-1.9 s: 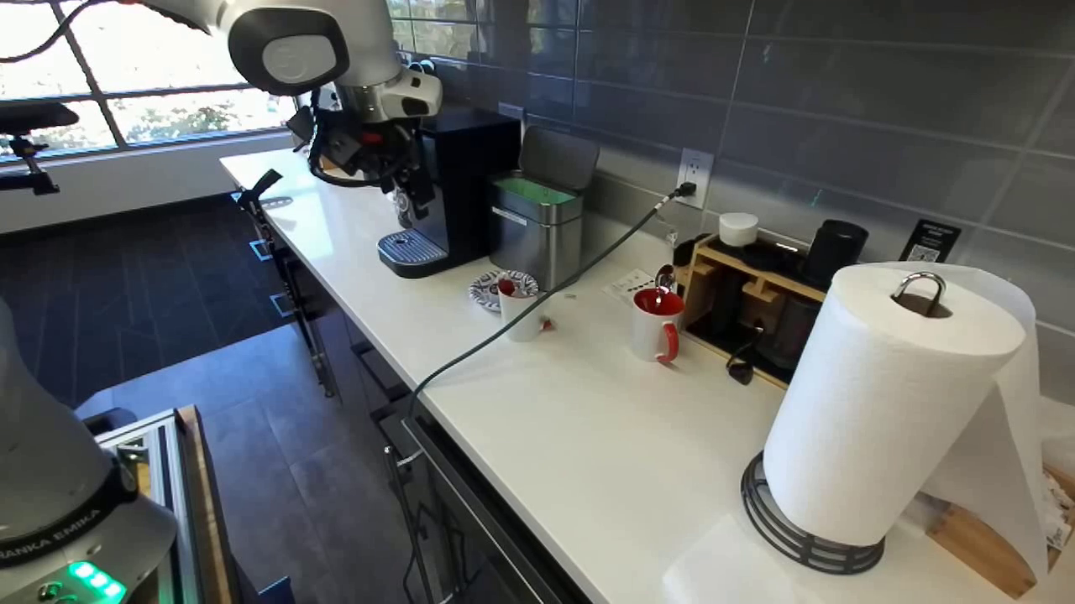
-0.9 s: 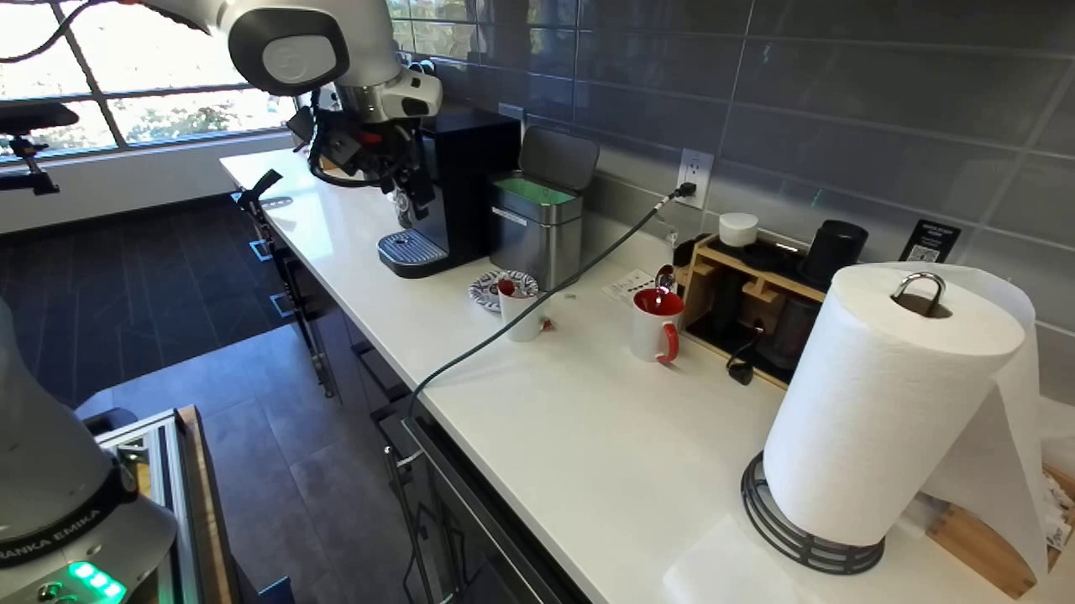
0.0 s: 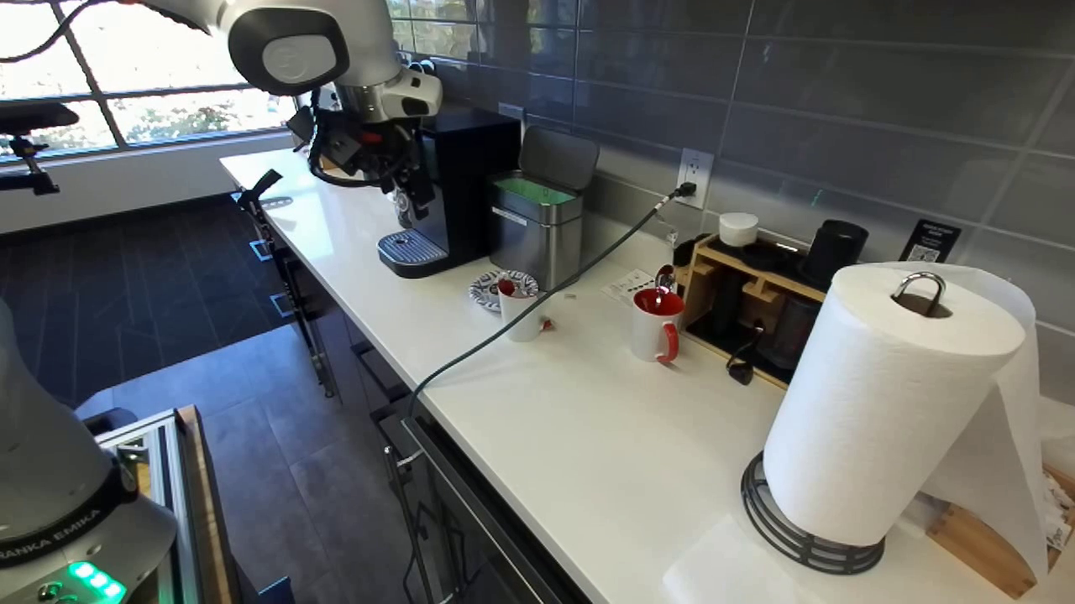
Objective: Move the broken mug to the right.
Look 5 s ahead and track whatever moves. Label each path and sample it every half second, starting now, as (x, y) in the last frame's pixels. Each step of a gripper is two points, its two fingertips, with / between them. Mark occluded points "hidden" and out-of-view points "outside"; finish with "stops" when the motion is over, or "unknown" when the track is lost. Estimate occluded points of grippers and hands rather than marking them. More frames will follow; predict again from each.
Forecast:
gripper: (423, 218)/(391, 194) (439, 216)/(411, 192) (477, 248)/(464, 220) (460, 269)/(469, 242) (460, 269)/(476, 242) (478, 279)/(506, 255) (496, 298)/(530, 278) (490, 299)/(525, 280) (493, 298)/(527, 278) (500, 310)/(532, 290) (507, 316)/(525, 306)

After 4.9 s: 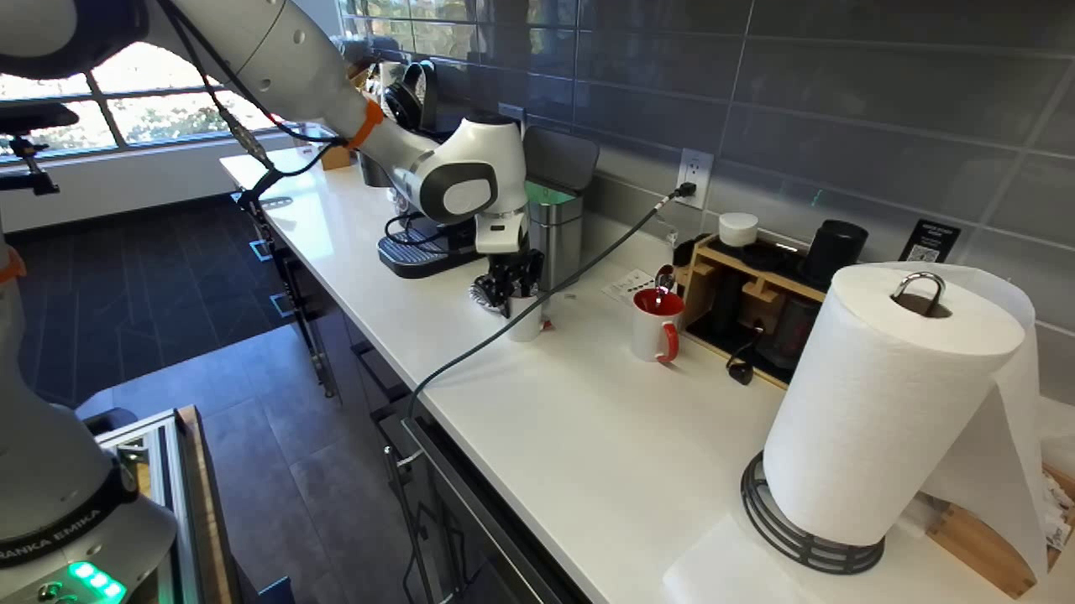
broken white mug with red interior: (522, 309) (531, 309) (534, 306) (527, 297) (517, 283) (520, 262) (537, 270) (546, 275) (551, 277) (601, 306) (645, 342)
gripper: (506, 316)/(527, 304) (513, 313)/(517, 311) (517, 314)/(521, 311) (511, 299)/(513, 296) (504, 285)/(506, 282) (514, 269)/(515, 265) (535, 277)/(535, 273) (543, 285)/(544, 282) (550, 286)/(550, 282) (605, 316)/(604, 312) (667, 351)/(663, 347)

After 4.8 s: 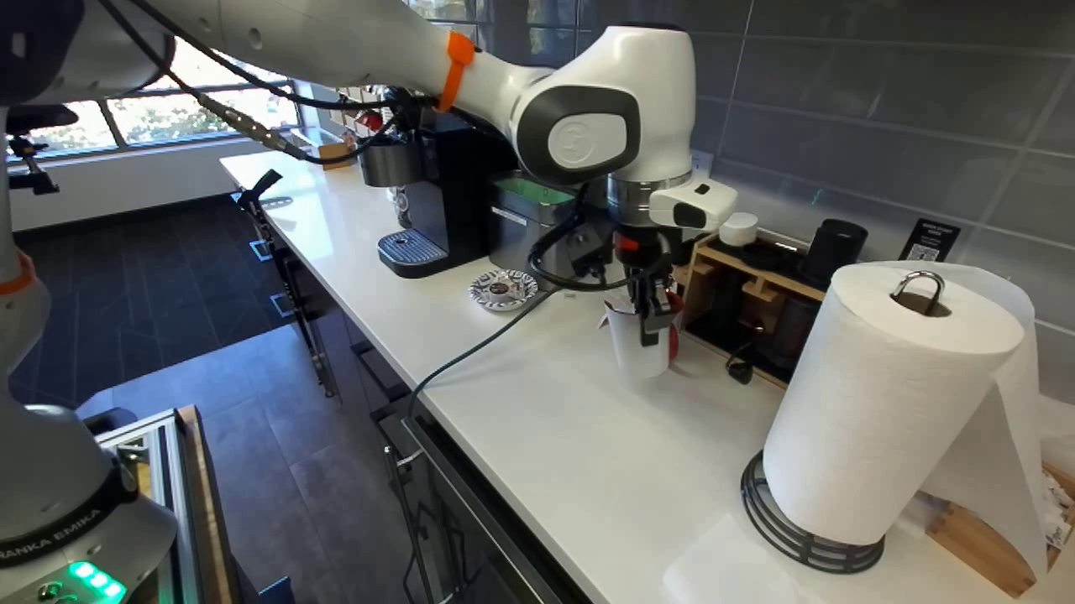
broken white mug with red interior: (640, 337) (653, 350) (649, 371) (645, 394) (642, 405) (648, 405) (654, 404) stops
gripper: (648, 345)/(646, 341) (673, 354)/(669, 351) (672, 386)/(667, 383) (669, 397)/(664, 394) (665, 414)/(660, 409) (673, 415)/(667, 411) (678, 416)/(673, 411) (681, 417)/(671, 409) (701, 416)/(662, 387) (712, 394)/(659, 358) (683, 353)/(627, 322)

